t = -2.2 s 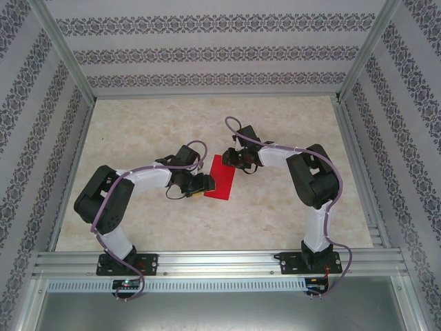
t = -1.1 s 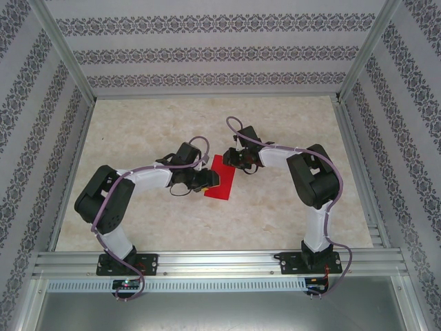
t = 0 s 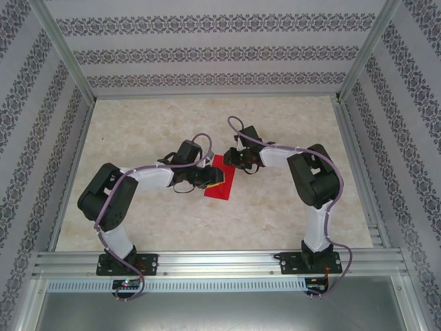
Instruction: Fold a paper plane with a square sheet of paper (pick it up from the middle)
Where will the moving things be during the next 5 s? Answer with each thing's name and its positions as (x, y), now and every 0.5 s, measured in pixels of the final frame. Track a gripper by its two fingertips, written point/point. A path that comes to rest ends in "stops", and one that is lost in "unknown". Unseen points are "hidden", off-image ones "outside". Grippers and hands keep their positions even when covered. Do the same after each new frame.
robot's right gripper: (225, 162)/(230, 164) (227, 163)/(232, 165) (223, 175)/(229, 177) (223, 178)/(228, 180) (223, 179)/(226, 180) (222, 178)/(224, 180) (226, 181)/(226, 181) (230, 181)/(230, 181) stops

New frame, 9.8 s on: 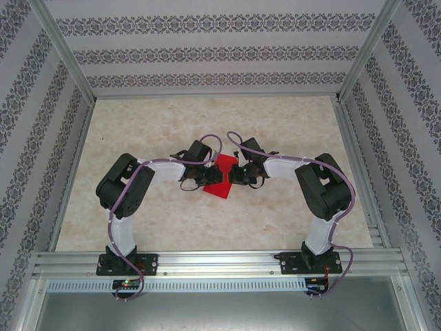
robot's left gripper: (220, 181)/(221, 181) (216, 177)/(218, 176) (214, 174)/(215, 174) (207, 168)/(209, 168) (216, 174)/(218, 173) (216, 177)/(217, 177) stops
robot's right gripper: (231, 181)/(231, 182) (231, 182)/(232, 182) (231, 180)/(232, 180) (231, 179)/(232, 179) (231, 179)/(231, 179) (230, 178)/(231, 178) (224, 180)/(226, 181) (221, 186)/(223, 186) (222, 189)/(224, 189) stops

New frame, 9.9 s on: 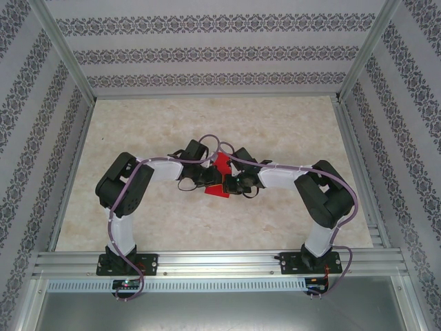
red folded paper: (220, 174) (220, 174) (220, 174) (222, 175) (223, 175) (223, 174) (224, 173) (224, 173) (223, 173) (214, 168) (192, 155)
robot's left gripper: (221, 183)/(222, 183) (219, 183)/(220, 182) (214, 175)/(215, 174) (203, 166)/(205, 165) (200, 170)/(206, 168) (207, 175)/(214, 172) (212, 178)/(218, 175) (215, 178)/(221, 175) (220, 177)/(223, 175) (217, 171)/(217, 171) (195, 150)/(196, 150)
robot's right gripper: (225, 191)/(225, 191) (225, 192)/(225, 192) (226, 192)/(226, 192) (227, 190)/(229, 190) (232, 169)/(238, 171) (232, 174)/(233, 175) (233, 172)/(234, 172) (234, 173)/(234, 174) (233, 175)/(235, 176) (238, 157)/(251, 163) (250, 153)/(270, 162)

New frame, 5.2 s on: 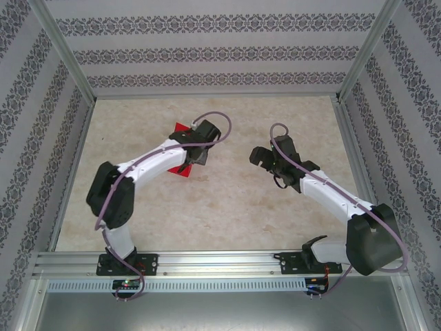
red folded paper: (183, 150) (188, 161) (200, 167) (207, 173) (210, 174) (211, 174) (220, 177) (226, 178) stops
robot's left gripper: (191, 154)/(191, 154) (195, 164)/(195, 164) (205, 174)/(206, 174) (216, 164)/(229, 168) (181, 165)/(202, 161) (163, 176)/(183, 167) (166, 176)/(184, 167) (183, 173)/(196, 166) (218, 173)/(225, 171) stops
robot's right gripper: (255, 155)/(275, 165) (262, 157)/(281, 168) (265, 157)/(283, 168) (265, 157)/(282, 168) (229, 154)/(238, 157) (192, 168)/(197, 168) (200, 177)/(205, 177) (215, 177)/(223, 178) (235, 179)/(245, 184) (231, 184)/(241, 190) (227, 192)/(237, 197)

